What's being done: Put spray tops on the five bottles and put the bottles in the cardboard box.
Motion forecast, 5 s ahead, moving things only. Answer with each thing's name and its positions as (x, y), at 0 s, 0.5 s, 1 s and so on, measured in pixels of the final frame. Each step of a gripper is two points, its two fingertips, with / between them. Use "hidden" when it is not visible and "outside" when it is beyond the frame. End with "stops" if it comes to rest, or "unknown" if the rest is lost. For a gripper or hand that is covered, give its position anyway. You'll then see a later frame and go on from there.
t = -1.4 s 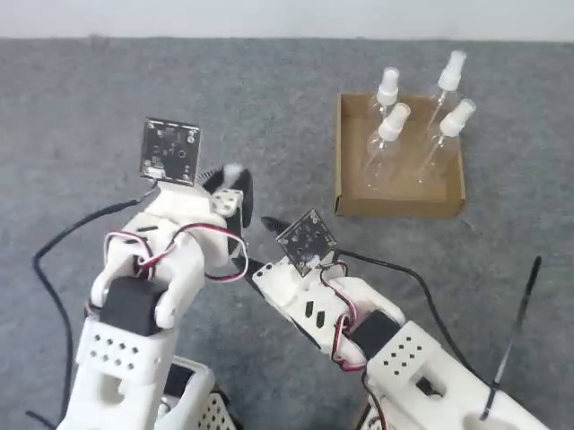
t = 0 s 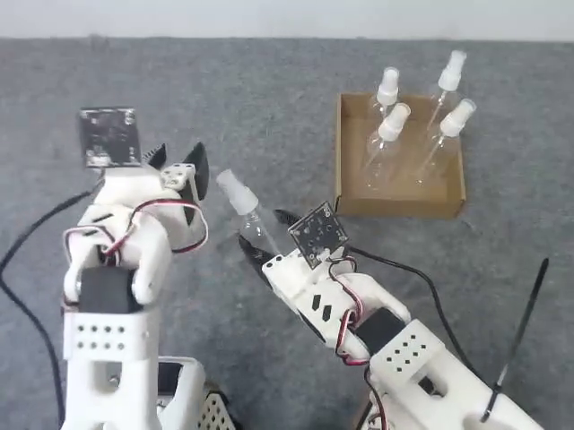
clear spray bottle with white top: (249, 218) (250, 217) (251, 217) (252, 217) (254, 217) (286, 176) (273, 166) (253, 170) (245, 182) (260, 201) (366, 157)
left gripper: (165, 143)/(201, 142) (168, 147)/(204, 147) (170, 150)/(208, 152) (173, 154)/(212, 157) (193, 161)/(227, 164) (196, 192)/(232, 194) (216, 207)/(257, 224) (231, 213)/(275, 241) (231, 213)/(275, 243) (236, 213)/(282, 241) (235, 213)/(287, 236)
right gripper: (239, 234)/(274, 211) (239, 235)/(274, 211) (240, 237)/(275, 212) (240, 238)/(275, 213) (241, 238)/(276, 213) (268, 192)/(309, 172) (256, 185)/(295, 164) (239, 191)/(276, 167) (230, 200)/(270, 171) (239, 209)/(285, 180) (342, 163)/(386, 153)

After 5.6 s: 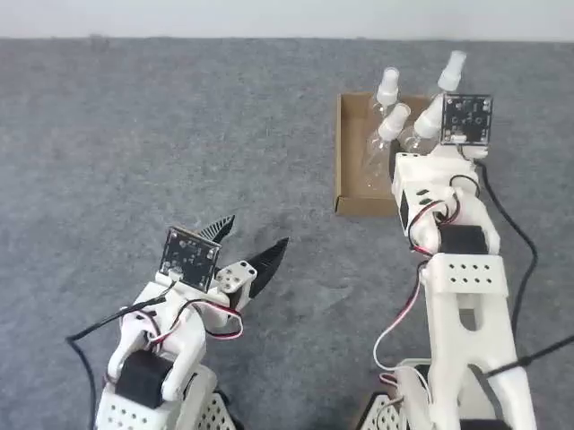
clear spray bottle with white top: (417, 138) (413, 144) (414, 151) (417, 159) (420, 167) stops
left gripper: (235, 215)/(289, 237) (235, 215)/(289, 237) (235, 215)/(289, 237) (235, 215)/(289, 237) (235, 215)/(289, 237) (235, 215)/(289, 237) (235, 215)/(289, 237) (235, 215)/(289, 237) (235, 215)/(289, 237) (226, 214)/(281, 234) (204, 211)/(261, 224)
right gripper: (394, 140)/(431, 144) (390, 146)/(427, 151) (390, 153)/(426, 157) (392, 159)/(428, 164) (395, 166)/(430, 170) (395, 166)/(432, 170) (395, 165)/(436, 169) (397, 155)/(442, 160) (404, 140)/(452, 146) (406, 159)/(454, 161) (397, 220)/(442, 216)

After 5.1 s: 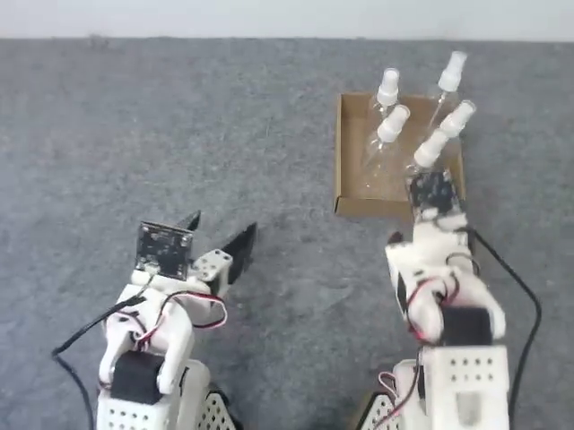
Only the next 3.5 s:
left gripper: (200, 211)/(257, 222) (188, 229)/(240, 238) (175, 248)/(224, 254) (175, 260)/(201, 264) (178, 263)/(189, 267) stops
right gripper: (395, 232)/(439, 227) (405, 250)/(443, 246) (416, 269)/(446, 265) (417, 282)/(438, 278) (413, 293)/(429, 288) (412, 297)/(426, 292) stops

